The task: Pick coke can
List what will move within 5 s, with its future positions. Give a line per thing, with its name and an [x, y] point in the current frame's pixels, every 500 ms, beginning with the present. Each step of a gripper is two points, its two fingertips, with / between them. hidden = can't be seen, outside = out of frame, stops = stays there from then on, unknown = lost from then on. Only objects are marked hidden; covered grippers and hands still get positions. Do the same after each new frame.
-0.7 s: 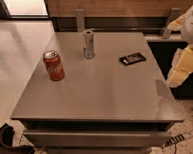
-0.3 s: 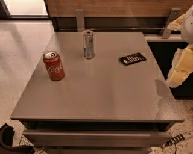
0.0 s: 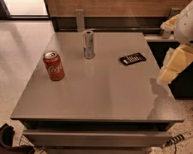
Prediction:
robot gripper: [161, 82]/[161, 26] [131, 82]/[137, 30] [98, 83]/[112, 36] [87, 84]/[103, 39] [75, 83]/[92, 41] [63, 81]/[80, 42] [52, 79]/[68, 42] [48, 79]/[64, 46] [44, 80]/[59, 51] [44, 72]/[54, 56] [43, 71]/[53, 57]

